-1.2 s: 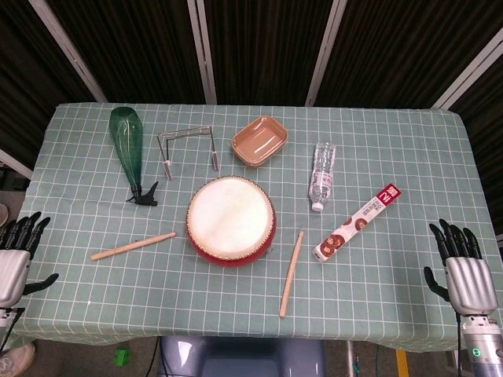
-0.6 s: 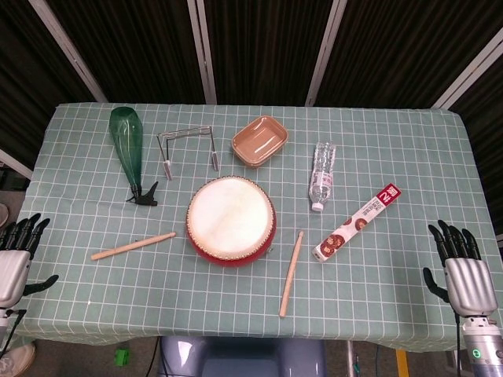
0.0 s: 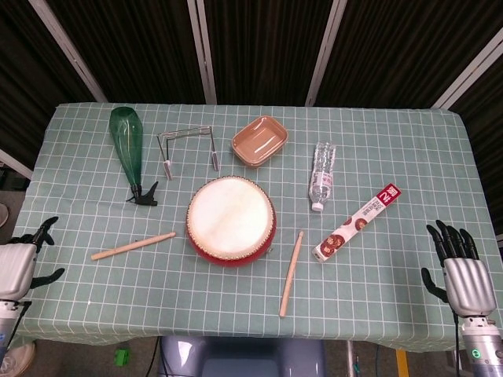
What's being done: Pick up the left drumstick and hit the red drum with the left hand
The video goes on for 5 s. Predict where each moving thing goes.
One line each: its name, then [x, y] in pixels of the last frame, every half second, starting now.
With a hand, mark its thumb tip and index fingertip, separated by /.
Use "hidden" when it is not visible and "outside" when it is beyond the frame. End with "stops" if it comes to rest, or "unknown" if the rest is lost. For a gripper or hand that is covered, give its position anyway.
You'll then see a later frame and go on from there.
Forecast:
wooden drumstick: [134, 246] [134, 246] [134, 246] [134, 246] [134, 247] [141, 248] [154, 236] [185, 208] [181, 212] [179, 213] [204, 191]
left robot hand: [64, 269]/[57, 218] [97, 259]/[96, 243] [108, 258]/[108, 245] [108, 258]/[107, 247] [111, 258]/[110, 250] [115, 255]/[115, 247] [121, 239]/[123, 229] [149, 210]/[150, 201] [150, 217]/[150, 207] [149, 217]/[149, 207] [169, 191]/[169, 180]

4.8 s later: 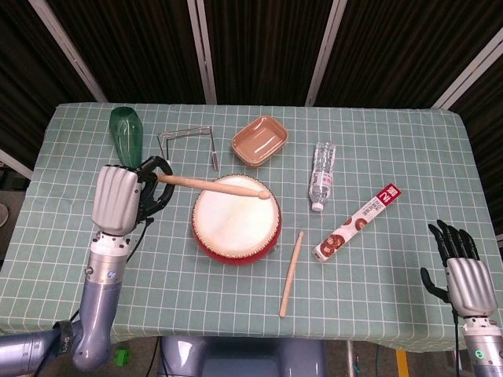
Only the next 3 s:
wooden drumstick: [208, 185] [198, 200] [165, 224] [147, 240] [134, 256] [140, 258] [140, 260]
left robot hand: [171, 185]/[171, 174] [167, 200]/[167, 191] [137, 229]/[137, 220] [118, 242]/[119, 233] [107, 258]/[108, 249] [111, 269]/[115, 236] [107, 264]/[109, 208]

